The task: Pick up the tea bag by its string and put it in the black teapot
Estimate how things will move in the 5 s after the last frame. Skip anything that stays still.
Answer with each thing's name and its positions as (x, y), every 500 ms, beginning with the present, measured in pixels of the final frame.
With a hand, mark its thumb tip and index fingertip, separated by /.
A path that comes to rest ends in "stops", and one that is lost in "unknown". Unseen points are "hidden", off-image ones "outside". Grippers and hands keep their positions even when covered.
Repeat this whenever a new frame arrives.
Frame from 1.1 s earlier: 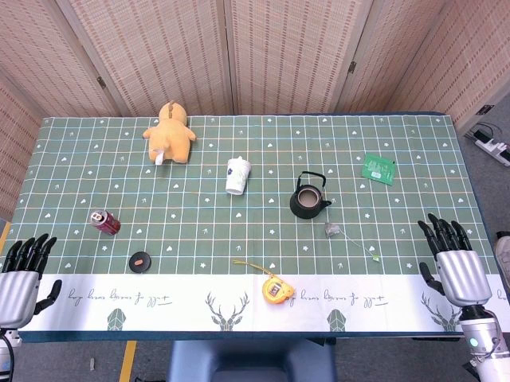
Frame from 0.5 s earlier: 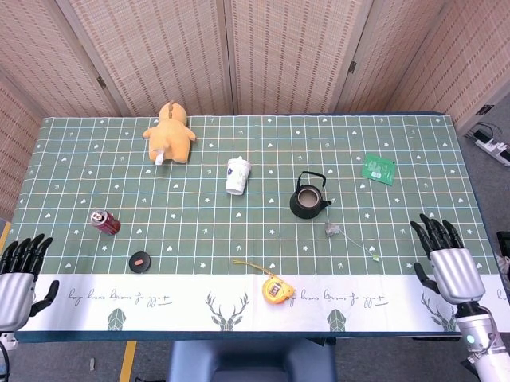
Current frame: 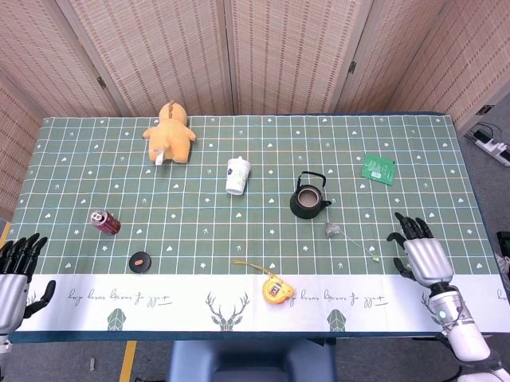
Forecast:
tea bag with string: (333, 230) (333, 230) (333, 230) (333, 230) (333, 230) (333, 230) (333, 230) (333, 230) (352, 236) (339, 199) (339, 201)
right robot hand: (396, 259)/(388, 240) (389, 263)/(380, 244) (385, 265)/(377, 248) (381, 266)/(375, 252) (379, 265)/(374, 255) (379, 262)/(376, 256) (379, 261)/(379, 257) (379, 251)/(379, 247) (376, 213)/(376, 209) (369, 184)/(369, 180) (342, 166)/(342, 162)

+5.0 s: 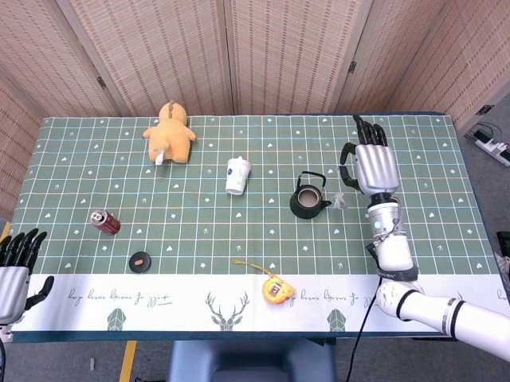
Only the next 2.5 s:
tea bag with string: (339, 201) (326, 193) (313, 194) (308, 199) (307, 199) hidden
left robot hand: (51, 277)/(45, 232) (49, 275)/(41, 231) (47, 274)/(39, 230) (44, 274)/(34, 229) (47, 275)/(38, 230) (48, 275)/(39, 230)
right robot hand: (342, 166)/(342, 162) (327, 162)/(328, 158) (311, 165)/(311, 161) (306, 180)/(304, 174) (313, 213)/(309, 206) (313, 226)/(308, 218)

